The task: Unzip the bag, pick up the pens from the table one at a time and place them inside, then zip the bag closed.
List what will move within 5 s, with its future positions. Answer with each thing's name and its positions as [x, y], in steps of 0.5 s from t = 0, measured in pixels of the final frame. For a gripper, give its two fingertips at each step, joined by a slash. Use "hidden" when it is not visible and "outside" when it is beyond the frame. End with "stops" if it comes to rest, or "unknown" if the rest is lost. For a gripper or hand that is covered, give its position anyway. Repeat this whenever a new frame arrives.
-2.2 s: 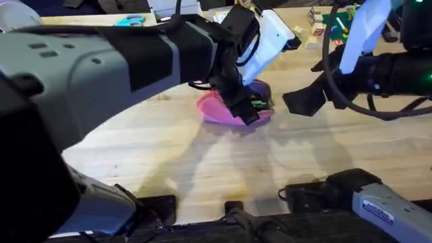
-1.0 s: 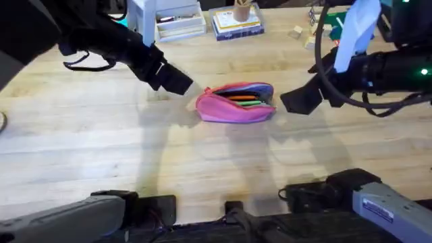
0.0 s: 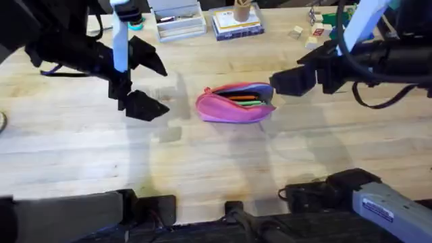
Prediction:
robot's left gripper: [168, 73]/[172, 104] [179, 86]/[178, 113] stops
robot's right gripper: [270, 76]/[297, 60] [239, 72]/[265, 58] [205, 71]/[232, 58] [197, 73]/[224, 69] [191, 89]/[218, 87] [198, 91]/[207, 90] [199, 82]/[199, 82] [197, 72]/[197, 72] [182, 74]/[210, 70] [190, 75]/[220, 68] [193, 87]/[221, 80]

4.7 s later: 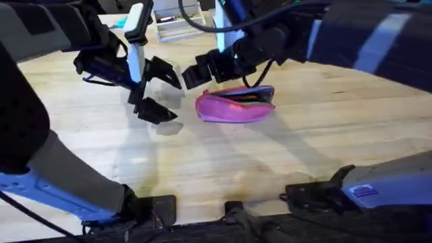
robot's left gripper: [182, 86]/[179, 112] [182, 86]/[179, 112] [182, 86]/[179, 112] [182, 86]/[179, 112] [182, 86]/[180, 111] [186, 78]/[186, 104] [205, 80]/[203, 106] [206, 90]/[206, 92] stops
robot's right gripper: [193, 82]/[221, 75] [191, 92]/[218, 86] [198, 94]/[208, 92] [202, 93]/[202, 93] [200, 82]/[200, 82] [200, 82]/[200, 82] [200, 82]/[200, 81] [200, 81]/[200, 81] [214, 76]/[215, 76] [249, 67]/[249, 67] [278, 64]/[278, 64]

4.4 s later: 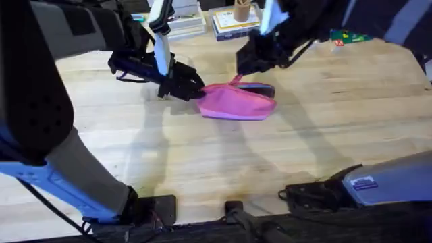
robot's left gripper: [207, 90]/[207, 90] [206, 91]/[206, 91] [206, 91]/[206, 91] [206, 91]/[206, 91] [207, 88]/[206, 94] [205, 81]/[205, 105] [181, 74]/[183, 99] [173, 72]/[175, 98] stops
robot's right gripper: [241, 70]/[241, 70] [277, 64]/[277, 64] [281, 57]/[281, 57] [254, 46]/[284, 54] [236, 55]/[267, 60] [232, 57]/[263, 64] [211, 76]/[241, 79] [208, 82]/[238, 86] [219, 88]/[225, 90] [223, 89]/[223, 89] [223, 81]/[223, 81]

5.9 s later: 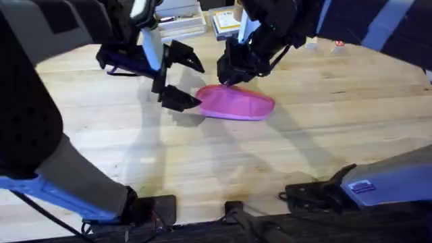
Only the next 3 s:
robot's left gripper: [204, 70]/[203, 98] [215, 76]/[213, 103] [212, 90]/[212, 90] [216, 90]/[216, 90] [217, 89]/[217, 89] [217, 89]/[217, 89] [213, 90]/[213, 90]
robot's right gripper: [224, 80]/[224, 80] [224, 80]/[224, 80] [224, 80]/[224, 80] [240, 79]/[240, 79] [274, 70]/[274, 70] [285, 81]/[285, 81] [283, 60]/[316, 67]

